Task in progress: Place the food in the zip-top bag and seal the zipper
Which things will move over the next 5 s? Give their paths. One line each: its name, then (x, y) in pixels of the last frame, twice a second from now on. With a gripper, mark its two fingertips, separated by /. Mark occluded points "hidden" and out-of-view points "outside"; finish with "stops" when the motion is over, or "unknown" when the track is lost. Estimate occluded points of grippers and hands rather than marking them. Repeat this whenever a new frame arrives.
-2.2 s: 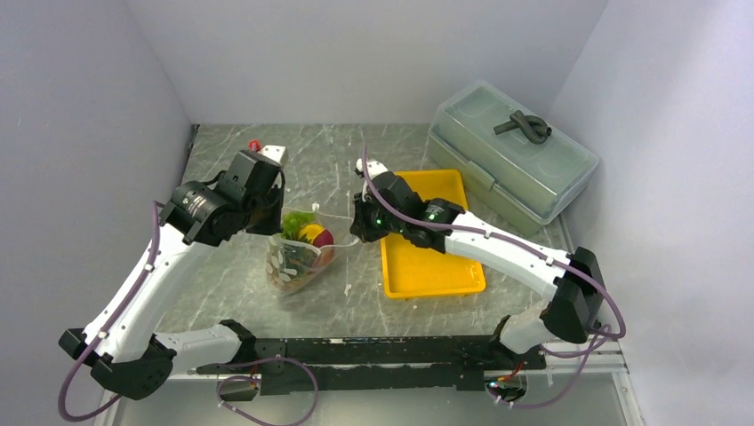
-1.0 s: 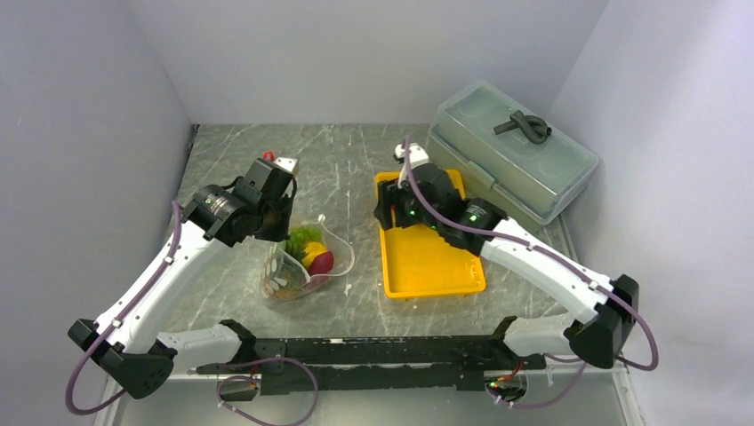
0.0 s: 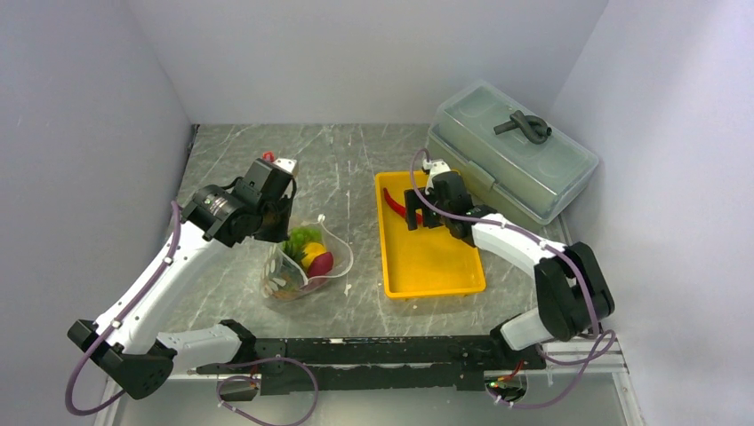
red chili pepper: (402, 209) (402, 209) (401, 209) (399, 209) (399, 210) (398, 211) (396, 212) (393, 213) (388, 216) (363, 239) (339, 256)
robot's right gripper: (407, 218)/(435, 212) (403, 221)/(429, 213) (397, 224)/(420, 216) (395, 234)/(414, 226) (397, 228)/(412, 223) (394, 228)/(408, 223) (403, 231)/(410, 229) (408, 227)/(416, 224) (398, 235)/(403, 230) (385, 259)/(387, 253) (364, 269)/(365, 265)

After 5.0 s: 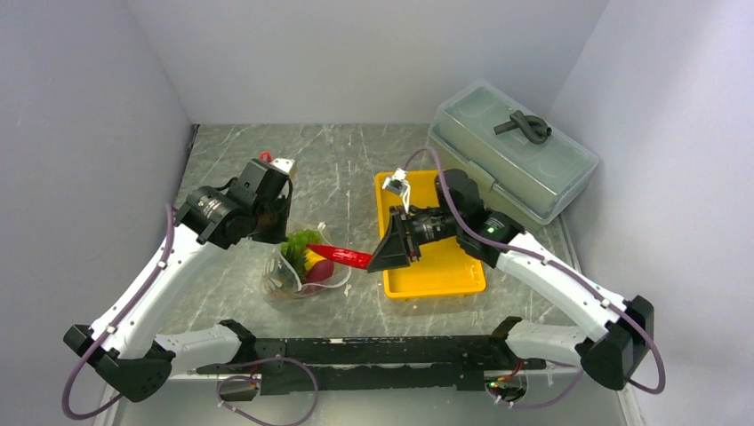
clear zip-top bag with toy food: (304, 261) (305, 261) (300, 264) (302, 261) (305, 260) (304, 261) (313, 269) (316, 268) (322, 266) (324, 268) (325, 279)
red chili pepper: (341, 255) (311, 259) (305, 252) (303, 254) (302, 255) (301, 254) (301, 256) (303, 255) (306, 254) (308, 256) (310, 264)
robot's left gripper: (283, 234)/(283, 234) (286, 235)/(286, 235) (288, 236)/(288, 236) (292, 236)/(292, 236) (295, 238)/(295, 238) (293, 240)/(293, 240) (291, 239)/(291, 239) (291, 239)/(291, 239) (298, 241)/(298, 241) (303, 242)/(303, 242) (307, 251)/(307, 251)
robot's right gripper: (367, 268)/(368, 264) (332, 268)/(335, 266) (313, 259)/(318, 257) (304, 259)/(311, 258) (297, 257)/(304, 257) (292, 253)/(305, 252) (297, 246)/(313, 244) (317, 250)/(331, 241) (336, 241)/(350, 223) (354, 244)/(361, 214) (353, 263)/(348, 231)

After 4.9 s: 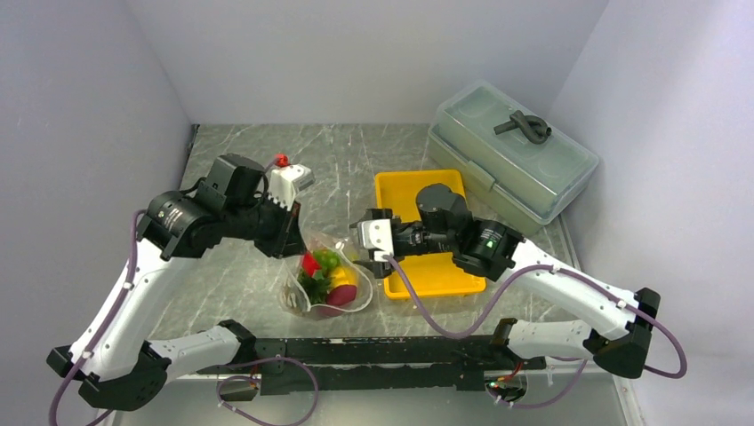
clear zip-top bag with toy food: (325, 278) (328, 286) (322, 288) (324, 291) (341, 288) (341, 276) (345, 287) (343, 297) (343, 290) (338, 290) (337, 291)
red chili pepper: (310, 264) (312, 271) (311, 271) (311, 270) (328, 273) (333, 256) (335, 266) (336, 273) (335, 265) (323, 265) (316, 274)
robot's left gripper: (306, 250)/(306, 250) (309, 257)/(309, 257) (309, 257)/(309, 257) (308, 256)/(308, 256) (302, 251)/(311, 259) (298, 237)/(314, 262) (317, 225)/(330, 262) (344, 221)/(348, 259) (350, 232)/(350, 269) (351, 235)/(351, 270) (346, 252)/(347, 270)
robot's right gripper: (353, 261)/(350, 229) (346, 271)/(335, 242) (336, 268)/(332, 259) (338, 264)/(336, 261) (355, 255)/(354, 251) (360, 255)/(360, 252) (358, 260)/(357, 257) (357, 266)/(356, 263) (350, 261)/(350, 258) (345, 252)/(345, 249) (345, 248)/(346, 245)

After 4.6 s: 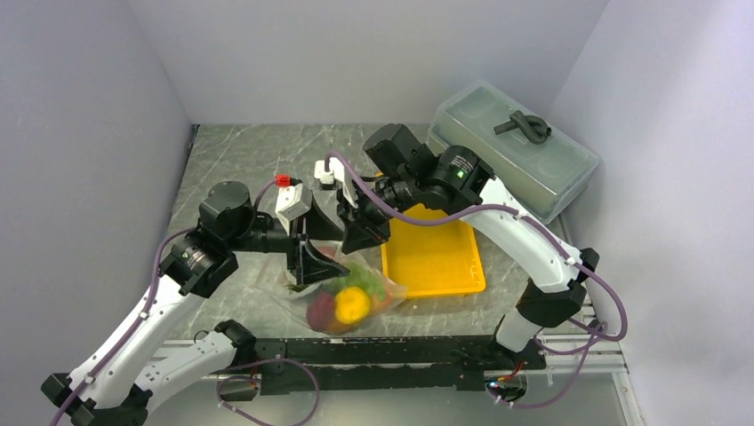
clear zip-top bag with toy food: (337, 291) (337, 291) (334, 291) (331, 292) (328, 301) (326, 307) (323, 309) (321, 309) (321, 309) (328, 305) (336, 301)
red chili pepper: (320, 266) (315, 276) (311, 280) (308, 282) (302, 290) (299, 294) (297, 297) (295, 298) (295, 298) (301, 293) (307, 287)
robot's left gripper: (349, 239)/(349, 271) (345, 253)/(346, 270) (338, 260)/(339, 265) (338, 261)/(338, 261) (333, 273)/(333, 273) (332, 278)/(332, 278) (329, 280)/(329, 280) (329, 280)/(329, 280) (328, 279)/(328, 279) (323, 253)/(324, 282) (331, 232)/(334, 262)
robot's right gripper: (344, 250)/(344, 246) (346, 248)/(347, 245) (347, 246)/(348, 243) (346, 241)/(347, 238) (364, 254)/(365, 232) (354, 264)/(351, 240) (348, 271)/(343, 254) (336, 277)/(333, 269) (335, 275)/(335, 275) (340, 272)/(340, 272) (338, 270)/(338, 270)

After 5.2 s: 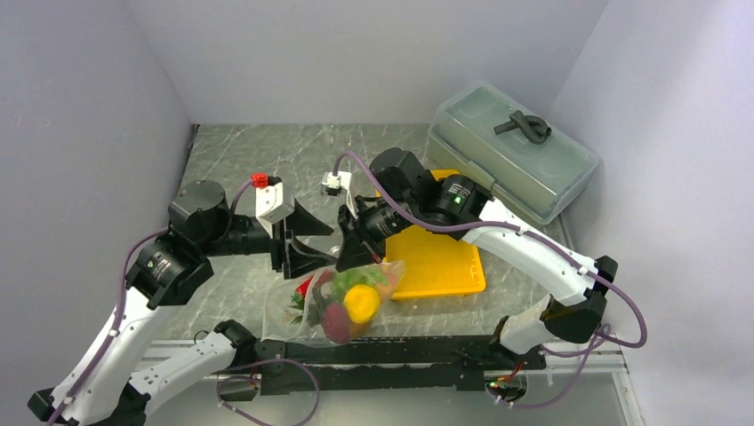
clear zip-top bag with toy food: (339, 300) (337, 296) (338, 295) (341, 291) (349, 280) (356, 267) (362, 258) (374, 243) (388, 230) (395, 225) (405, 219)
red chili pepper: (309, 285) (308, 281) (308, 278) (311, 272) (320, 261) (334, 249) (342, 240) (350, 226) (365, 211) (375, 204) (387, 195)
robot's left gripper: (333, 231)/(337, 258) (338, 239)/(339, 247) (337, 244)/(337, 247) (335, 242)/(336, 246) (335, 243)/(336, 246) (333, 246)/(334, 250) (333, 245)/(334, 249) (330, 249)/(331, 252) (326, 255)/(327, 259) (326, 255)/(327, 259) (324, 248)/(328, 263)
robot's right gripper: (337, 268)/(337, 268) (334, 264)/(334, 264) (334, 262)/(334, 262) (338, 255)/(338, 255) (347, 243)/(347, 243) (366, 220)/(366, 220) (370, 212)/(370, 212) (391, 197)/(391, 197) (414, 185)/(414, 184) (429, 182)/(430, 181) (435, 178)/(435, 178)

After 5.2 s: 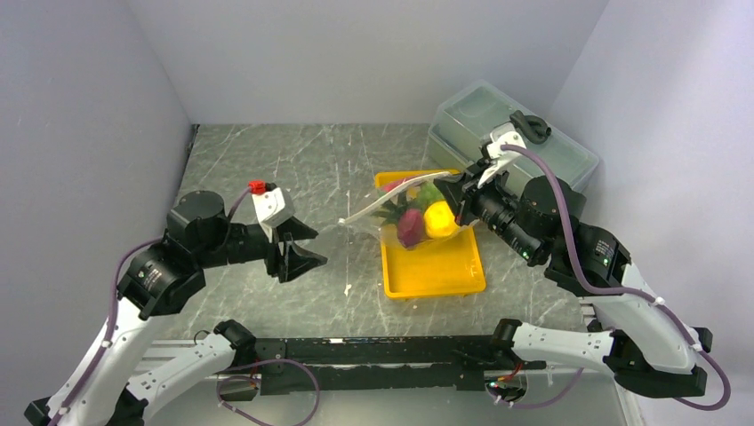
clear zip-top bag with toy food: (412, 213) (397, 225) (380, 243) (372, 250) (364, 246) (364, 247) (351, 238) (331, 218) (306, 200) (306, 205) (331, 216)
red chili pepper: (397, 187) (387, 201) (367, 220) (360, 225) (352, 223) (349, 229) (337, 224) hidden hidden hidden hidden
robot's left gripper: (319, 234)/(328, 258) (317, 200)/(335, 236) (338, 182)/(353, 220) (353, 194)/(360, 232) (359, 208)/(364, 241) (361, 224)/(361, 225) (353, 218)/(353, 218) (328, 195)/(328, 195) (298, 167)/(298, 167) (299, 177)/(299, 177) (340, 207)/(340, 207)
robot's right gripper: (437, 178)/(437, 178) (425, 187)/(425, 187) (395, 211)/(396, 211) (382, 217)/(382, 217) (376, 205)/(377, 205) (373, 207)/(373, 207) (379, 206)/(387, 197) (403, 207)/(422, 191) (406, 211)/(425, 195) (409, 214)/(429, 199) (412, 217)/(432, 201)

